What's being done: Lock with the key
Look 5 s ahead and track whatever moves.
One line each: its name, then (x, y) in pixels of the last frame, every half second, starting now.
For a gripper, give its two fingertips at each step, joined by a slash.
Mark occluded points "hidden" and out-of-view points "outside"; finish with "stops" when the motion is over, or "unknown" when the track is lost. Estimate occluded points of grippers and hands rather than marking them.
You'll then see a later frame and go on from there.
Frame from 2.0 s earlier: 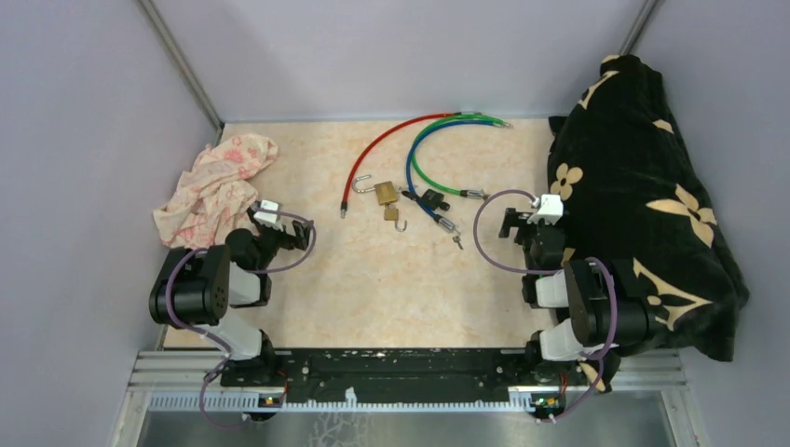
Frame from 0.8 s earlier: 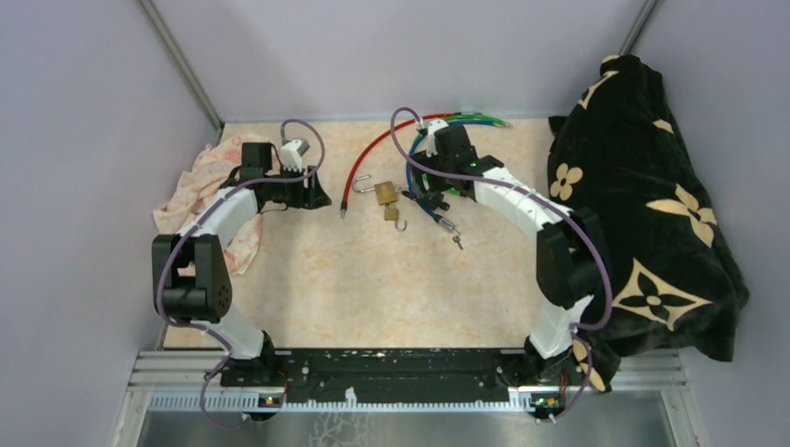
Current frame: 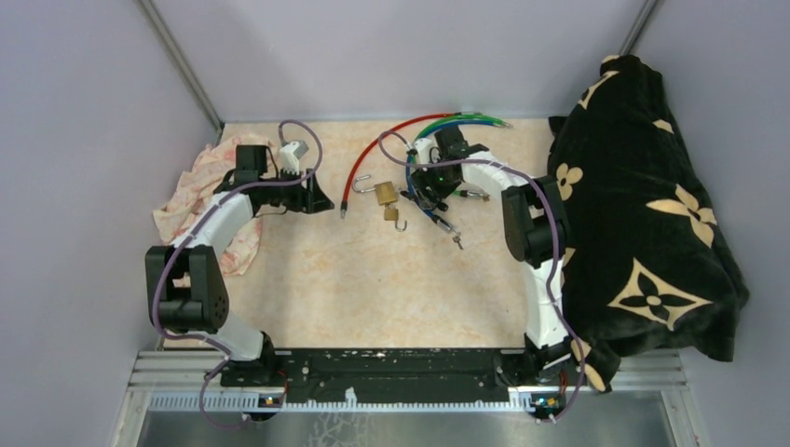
black padlock with key: (427, 199) (425, 201) (423, 213) (374, 237) (360, 244) (355, 236) (360, 241) (365, 247) (362, 245) stops
robot's left gripper: (319, 202)/(333, 205) (322, 200)/(335, 205) (322, 201)/(333, 218) (338, 219)/(343, 253) (346, 238)/(346, 241) (338, 235)/(338, 235) (339, 233)/(339, 233) (347, 246)/(347, 246) (343, 236)/(349, 252) (324, 230)/(334, 260) (335, 226)/(337, 237)
robot's right gripper: (421, 208)/(436, 195) (422, 209)/(433, 199) (423, 221)/(435, 210) (377, 241)/(385, 226) (362, 254)/(367, 237) (363, 251)/(374, 220) (372, 250)/(377, 221) (369, 257)/(371, 234) (368, 257)/(368, 248) (366, 247)/(369, 241) (361, 250)/(364, 244)

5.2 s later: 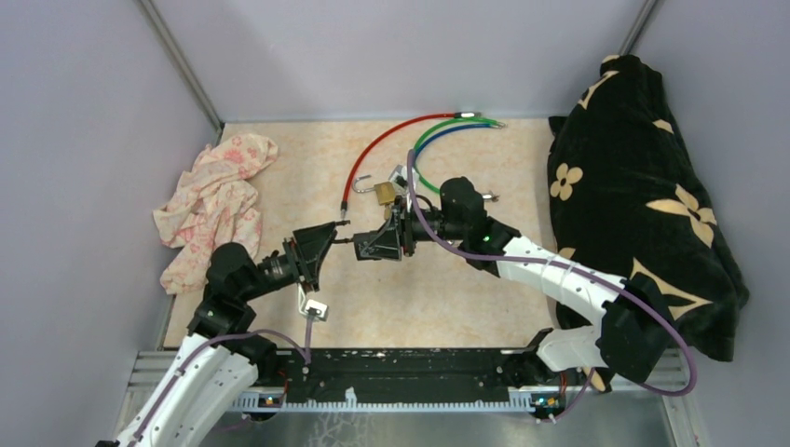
robot's left gripper: (337, 226)/(337, 232) (335, 236)/(335, 236) (347, 259)/(347, 259) (348, 249)/(350, 258) (335, 235)/(344, 257) (342, 229)/(351, 252) (350, 240)/(352, 250) (350, 251)/(350, 251) (351, 255)/(351, 255) (351, 255)/(351, 255) (345, 244)/(349, 262)
robot's right gripper: (361, 251)/(364, 244) (359, 247)/(361, 240) (366, 249)/(365, 238) (364, 245)/(364, 234) (367, 237)/(368, 226) (367, 235)/(368, 224) (367, 238)/(368, 227) (367, 250)/(367, 232) (367, 259)/(366, 229) (367, 251)/(367, 243) (372, 250)/(373, 241)

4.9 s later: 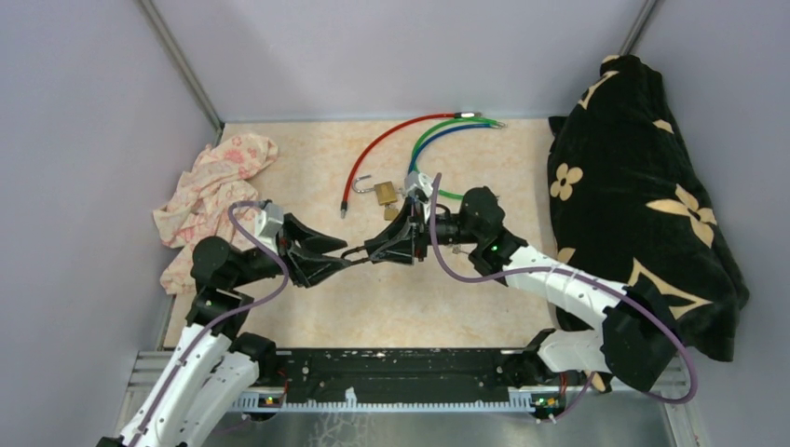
black padlock with key: (368, 251) (367, 250) (366, 250) (365, 249) (363, 245) (361, 233) (360, 225) (363, 240) (368, 257) (371, 264) (370, 263)
robot's left gripper: (346, 243)/(350, 259) (341, 239)/(346, 257) (344, 244)/(346, 258) (346, 250)/(347, 260) (348, 251)/(348, 251) (347, 234)/(347, 234) (347, 227)/(347, 227) (356, 235)/(356, 235) (357, 250)/(357, 250) (358, 260)/(359, 262) (359, 267)/(360, 271)
robot's right gripper: (370, 251)/(370, 242) (373, 241)/(373, 231) (368, 249)/(368, 240) (366, 252)/(366, 242) (363, 248)/(362, 238) (355, 234)/(356, 224) (351, 230)/(351, 219) (347, 260)/(346, 251) (358, 268)/(359, 259) (365, 277)/(366, 267) (360, 273)/(360, 263)

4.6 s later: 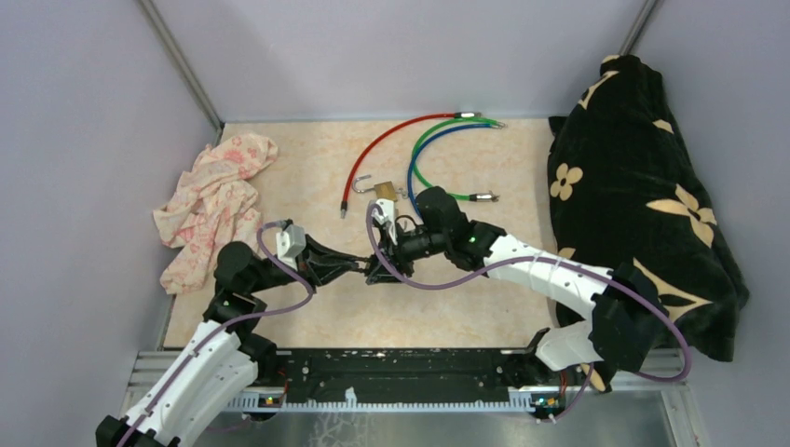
black padlock with key: (372, 265) (369, 263) (367, 260) (358, 249) (355, 246) (352, 243) (352, 243) (357, 241) (358, 241) (357, 237) (357, 228)
robot's left gripper: (359, 262)/(359, 265) (360, 270)/(360, 270) (357, 263)/(357, 263) (347, 254)/(347, 255) (344, 252)/(344, 253) (342, 250)/(342, 250) (339, 246)/(341, 254) (338, 246)/(339, 250) (338, 250)/(338, 250) (343, 245)/(343, 245) (343, 234)/(343, 234)
robot's right gripper: (366, 277)/(366, 267) (361, 275)/(361, 264) (359, 269)/(359, 258) (360, 252)/(362, 214) (353, 257)/(350, 227) (346, 249)/(345, 233) (346, 247)/(345, 238) (356, 243)/(356, 234) (357, 245)/(357, 236) (356, 242)/(356, 231) (351, 230)/(351, 220)

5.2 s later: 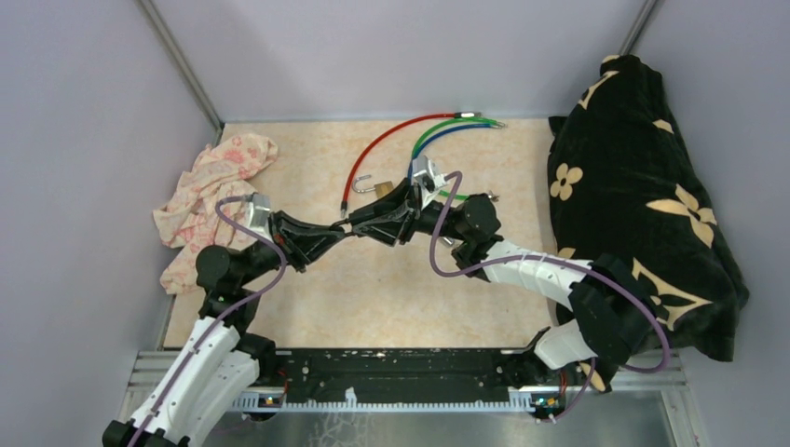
black padlock with key: (358, 223) (358, 216) (359, 213) (361, 209) (361, 204) (361, 206) (359, 213) (358, 220) (355, 222) (352, 219) (352, 216)
robot's left gripper: (346, 233)/(346, 233) (346, 226)/(346, 226) (350, 227)/(350, 227) (350, 217)/(350, 217) (354, 214)/(354, 214) (355, 207)/(355, 207) (352, 208)/(352, 208) (361, 243)/(361, 243) (356, 243)/(356, 243) (355, 232)/(355, 232) (358, 228)/(358, 228)
robot's right gripper: (350, 227)/(351, 216) (348, 224)/(349, 212) (348, 225)/(349, 213) (346, 216)/(347, 204) (348, 212)/(349, 201) (347, 205)/(349, 194) (343, 206)/(344, 194) (341, 231)/(337, 219) (340, 235)/(337, 223) (337, 226)/(336, 213) (335, 223)/(334, 209)

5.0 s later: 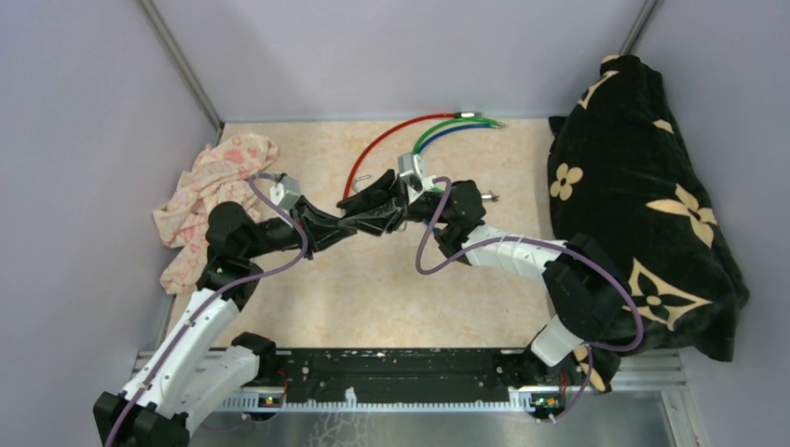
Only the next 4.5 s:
black padlock with key: (352, 216) (349, 226) (342, 227) (337, 224) (331, 230) (330, 232) (329, 233) (327, 233) (345, 240) (350, 247)
robot's left gripper: (358, 229)/(358, 229) (353, 243)/(353, 243) (339, 247)/(339, 247) (320, 236)/(328, 255) (317, 230)/(324, 248) (321, 239)/(322, 240) (323, 239)/(327, 249) (324, 243)/(324, 243) (333, 253)/(333, 253) (337, 257)/(337, 257)
robot's right gripper: (336, 223)/(335, 210) (333, 229)/(333, 217) (322, 230)/(322, 219) (318, 223)/(319, 212) (311, 231)/(311, 220) (306, 236)/(307, 226) (306, 237)/(306, 226) (304, 240)/(304, 229) (357, 250)/(350, 212) (353, 272)/(348, 240)

